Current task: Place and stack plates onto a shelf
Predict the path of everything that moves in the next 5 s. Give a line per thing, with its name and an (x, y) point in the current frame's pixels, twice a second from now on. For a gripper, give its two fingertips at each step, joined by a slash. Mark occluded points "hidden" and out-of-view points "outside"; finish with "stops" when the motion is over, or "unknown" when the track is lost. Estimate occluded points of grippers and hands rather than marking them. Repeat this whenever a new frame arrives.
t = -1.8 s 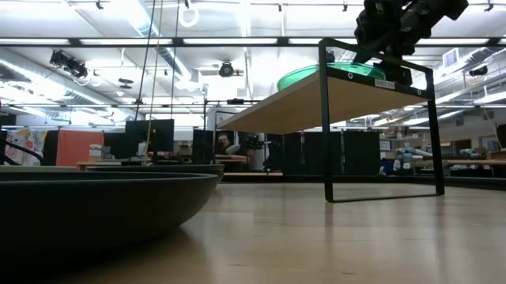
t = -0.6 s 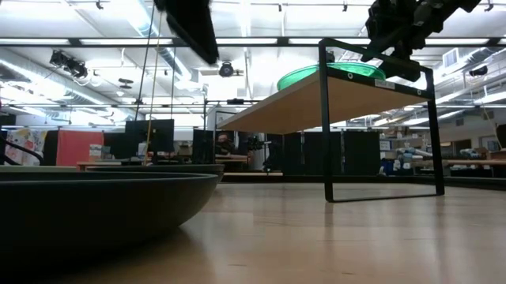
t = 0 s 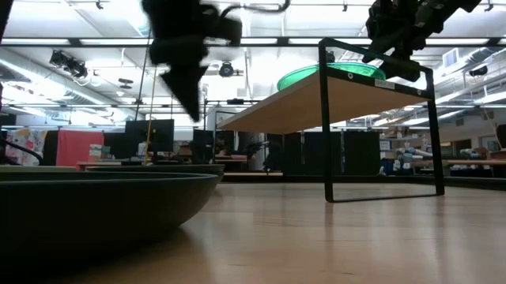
black plate: (155, 178) (155, 178) (155, 178) (155, 178) (155, 178) (155, 178) (153, 178) (173, 177) (180, 168) (171, 151) (165, 125)
robot's left gripper: (194, 119)/(194, 123) (193, 146)/(197, 145) (202, 158)/(209, 156) (211, 167)/(220, 166) (212, 167)/(220, 166) (208, 173)/(217, 171) (203, 175)/(212, 174) (209, 172)/(210, 172) (213, 149)/(214, 149) (200, 122)/(201, 121) (190, 83)/(190, 82)

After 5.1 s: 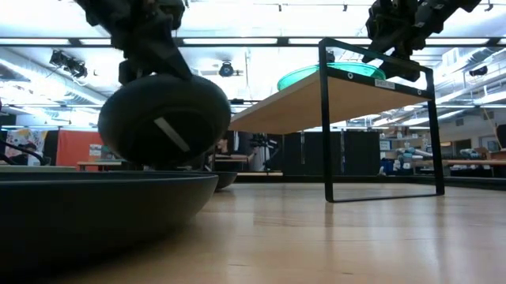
black plate: (164, 121) (166, 83) (186, 43) (211, 31) (240, 37) (261, 65) (261, 93) (260, 102) (259, 105) stops
robot's left gripper: (189, 78)/(190, 77) (183, 26)/(183, 24) outside outside outside (268, 50)/(268, 50) (272, 74)/(272, 74) (274, 89)/(274, 89) stops

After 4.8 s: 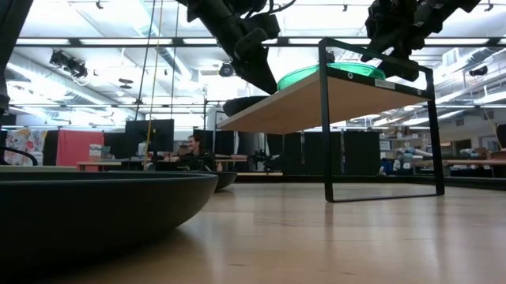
robot's left gripper: (273, 91)/(276, 89) (273, 91)/(276, 88) (262, 58)/(263, 52) (181, 42)/(171, 29) (103, 80)/(83, 71) (62, 132)/(37, 130) (46, 167)/(17, 166) (43, 181)/(13, 182) (41, 181)/(15, 182) (33, 181)/(24, 182) (29, 181)/(28, 181)

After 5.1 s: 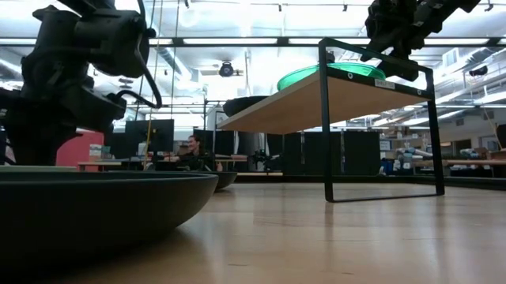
translucent orange plate: hidden hidden (9, 136) (25, 93) (108, 60) (195, 68) (210, 66) (226, 65) (236, 63) (239, 62) (240, 60)
robot's left gripper: (30, 179)/(30, 179) (37, 149)/(37, 149) (49, 107)/(49, 107) (76, 73)/(76, 73) (137, 53)/(137, 53) (180, 60)/(180, 60) (204, 60)/(204, 60) (206, 61)/(206, 61) stops
robot's right gripper: (361, 61)/(367, 82) (361, 61)/(367, 82) (361, 61)/(367, 82) (361, 61)/(367, 82) (339, 40)/(345, 63) (304, 28)/(308, 54) (280, 46)/(286, 70) (273, 49)/(278, 69) (274, 52)/(277, 64) (274, 55)/(276, 61) (275, 57)/(276, 61)

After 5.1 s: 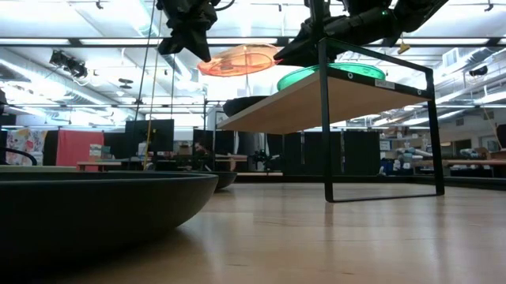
translucent orange plate: (240, 60) (239, 57) (238, 57) (239, 54) (244, 43) (290, 7) (306, 22) (316, 49) (319, 60) (322, 69) (327, 75)
robot's left gripper: (208, 60)/(209, 60) (207, 62)/(212, 56) (210, 58)/(215, 52) (207, 47)/(211, 39) (188, 30)/(191, 21) (169, 25)/(170, 15) outside outside stops
robot's right gripper: (275, 57)/(276, 61) (275, 58)/(276, 60) (275, 59)/(275, 59) (276, 60)/(276, 60) (278, 58)/(278, 58) (300, 21)/(300, 21) (346, 38)/(346, 38) (354, 65)/(354, 65) (352, 69)/(352, 70) (352, 68)/(353, 71) (349, 69)/(353, 77)

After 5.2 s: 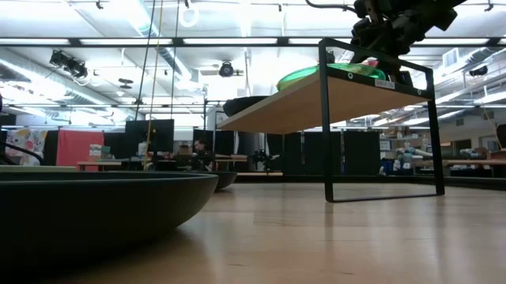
robot's left gripper: outside outside outside outside outside outside outside outside (171, 24)/(164, 15) (178, 71)/(172, 68) (139, 160)/(132, 162)
robot's right gripper: (348, 68)/(353, 79) (349, 66)/(356, 83) (352, 80)/(361, 98) (348, 77)/(357, 95) (354, 63)/(361, 85) (345, 68)/(351, 87) (347, 72)/(353, 89) (362, 60)/(366, 79) (370, 63)/(373, 81) (379, 56)/(380, 74) (381, 52)/(381, 71)

